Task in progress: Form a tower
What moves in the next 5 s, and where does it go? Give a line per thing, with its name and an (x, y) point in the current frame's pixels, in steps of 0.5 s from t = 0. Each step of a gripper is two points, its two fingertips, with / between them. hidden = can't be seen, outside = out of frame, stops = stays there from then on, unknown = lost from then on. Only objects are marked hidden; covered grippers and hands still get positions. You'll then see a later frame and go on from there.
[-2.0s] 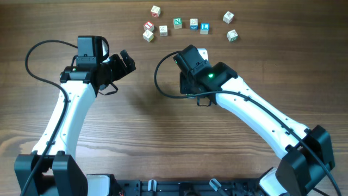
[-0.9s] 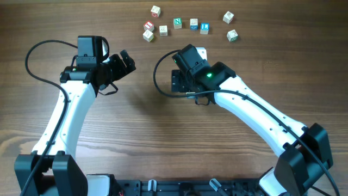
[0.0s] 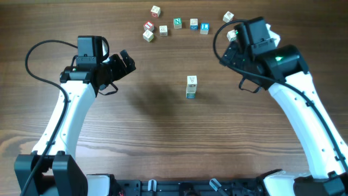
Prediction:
robot's right gripper: (230, 57)/(257, 71) (229, 64)/(229, 64) (176, 65)/(176, 65) (170, 73)/(170, 73) (177, 76)/(177, 76) (180, 78)/(181, 78) (183, 77)/(183, 77) (183, 76)/(184, 76) stops

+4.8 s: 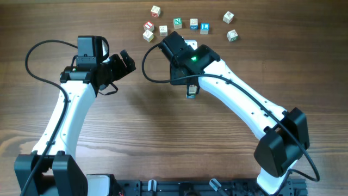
robot's right gripper: (185, 75)/(185, 75) (184, 74)/(184, 74) (183, 81)/(184, 81) (189, 96)/(189, 96) (191, 95)/(191, 95) (191, 92)/(191, 92) (190, 91)/(191, 91) (189, 89)/(189, 89) (190, 90)/(190, 90) (202, 93)/(203, 93) (212, 72)/(233, 76)

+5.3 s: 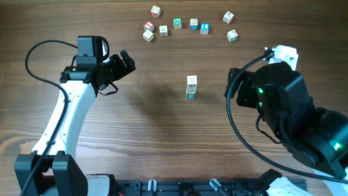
robot's left gripper: (112, 75)/(133, 62) (112, 75)/(133, 62) (112, 75)/(133, 62) (112, 75)/(133, 62) (112, 75)/(133, 62) (112, 75)/(133, 62) (112, 75)/(133, 62) (112, 75)/(133, 62) (108, 74)/(130, 61) (86, 57)/(112, 44) (91, 74)/(116, 65)
robot's right gripper: (231, 71)/(267, 77) (245, 68)/(285, 62) (252, 104)/(286, 93) (254, 106)/(290, 95) (256, 97)/(292, 90) (250, 98)/(283, 93) (246, 102)/(276, 97) stops

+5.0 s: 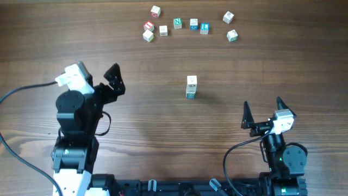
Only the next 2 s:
robot's left gripper: (91, 74)/(116, 65) (97, 96)/(121, 89) (99, 108)/(122, 102) (93, 105)/(117, 101) (93, 105)/(118, 102)

